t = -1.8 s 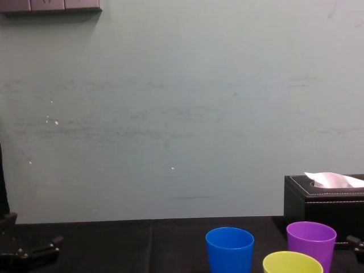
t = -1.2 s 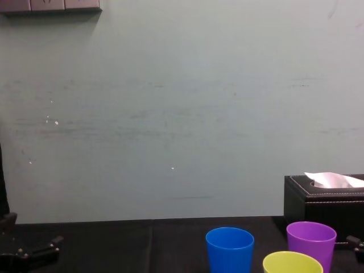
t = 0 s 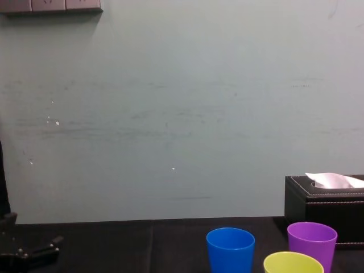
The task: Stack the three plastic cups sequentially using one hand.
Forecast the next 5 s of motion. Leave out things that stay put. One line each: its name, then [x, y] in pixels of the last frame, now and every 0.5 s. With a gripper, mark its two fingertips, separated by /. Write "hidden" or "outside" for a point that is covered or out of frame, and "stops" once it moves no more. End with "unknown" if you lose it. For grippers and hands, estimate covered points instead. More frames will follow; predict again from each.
yellow plastic cup: [293, 266] [293, 266] [293, 266] [293, 266] [293, 266] [293, 266] [297, 265] [292, 251] [257, 206] [230, 189] [220, 194]
right gripper: outside outside outside outside outside [282, 272]/[320, 272] [276, 272]/[312, 272] [267, 266]/[299, 249] [234, 213]/[265, 198] [209, 193]/[240, 178] [200, 197]/[229, 183]

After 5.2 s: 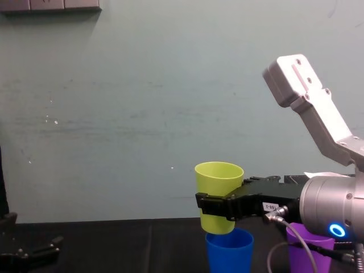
yellow plastic cup: [218, 196] [223, 201] [226, 208] [226, 205] [228, 207] [230, 211] [229, 227] [229, 241] [230, 249] stops
right gripper: [198, 200]/[227, 186] [204, 206]/[233, 191] [207, 214]/[236, 199] [206, 210]/[236, 195] [208, 212]/[238, 197] [209, 215]/[240, 199] [207, 222]/[242, 204] [206, 227]/[245, 206] [218, 223]/[261, 200] [267, 229]/[310, 207] [311, 272]/[353, 248]

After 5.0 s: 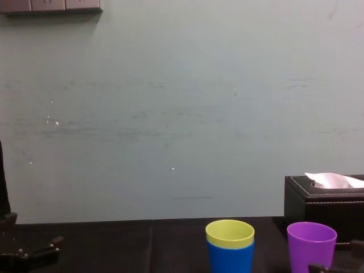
purple plastic cup: [311, 250] [311, 250] [311, 250] [311, 250] [311, 250] [307, 240] [297, 215] [286, 190] [268, 175] [242, 178] [234, 194]
right gripper: [311, 272]/[353, 248] [318, 272]/[359, 262] [307, 272]/[353, 261] [299, 269]/[338, 253] [294, 266]/[326, 249] [289, 254]/[317, 240] [280, 226]/[308, 213] [271, 197]/[299, 186] [254, 180]/[282, 170] [229, 182]/[257, 172] [221, 199]/[249, 187]

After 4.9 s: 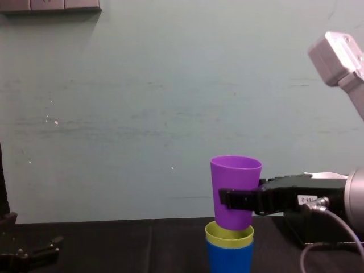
purple plastic cup: [235, 191] [231, 204] [233, 213] [231, 232] [229, 243] stops
right gripper: [221, 196]/[250, 184] [218, 210]/[246, 198] [219, 220]/[247, 207] [218, 224]/[253, 210] [221, 221]/[266, 205] [258, 206]/[302, 196] [300, 230]/[345, 218] [317, 240]/[362, 227] stops

